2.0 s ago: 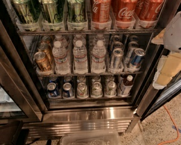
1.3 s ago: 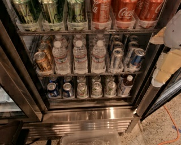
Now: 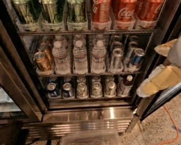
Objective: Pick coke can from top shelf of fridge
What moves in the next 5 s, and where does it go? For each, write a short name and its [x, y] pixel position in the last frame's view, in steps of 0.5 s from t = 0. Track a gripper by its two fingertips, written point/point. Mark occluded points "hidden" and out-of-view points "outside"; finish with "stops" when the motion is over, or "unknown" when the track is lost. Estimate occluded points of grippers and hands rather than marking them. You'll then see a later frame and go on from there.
robot gripper: [138, 93]/[155, 49] [128, 81]/[155, 43] [122, 59]/[159, 28] [123, 49]/[161, 19] [119, 45]/[159, 16] [113, 39]/[157, 10] [109, 32]/[156, 3] [107, 30]/[154, 5] [106, 27]/[151, 5] [108, 24]/[149, 5] [111, 20]/[148, 5]

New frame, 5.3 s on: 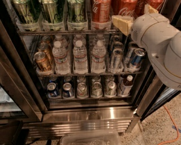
red Coca-Cola can: [126, 12] [126, 12] [126, 12] [126, 12] [125, 12] [125, 12] [125, 12] [125, 7] [125, 2] [128, 1] [132, 0]
robot gripper: [113, 18]/[147, 6] [112, 15]/[142, 5] [111, 13]/[138, 5] [112, 13]/[138, 5] [113, 12]/[137, 6] [114, 12]/[136, 6] [114, 12]/[136, 6] [114, 7]/[136, 3] [114, 1]/[136, 0] [116, 0]/[140, 0] [122, 0]/[144, 0]

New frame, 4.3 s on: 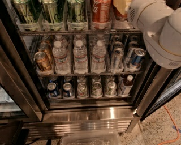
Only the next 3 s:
red Coca-Cola can: [126, 1] [131, 0] [129, 3] [135, 27] [139, 34] [139, 40] [133, 58]
robot gripper: [114, 1]/[138, 0] [120, 0]/[143, 0] [117, 3]/[141, 0] [122, 31]/[145, 21] [125, 39]/[149, 27] [125, 45]/[148, 31] [120, 64]/[141, 47]

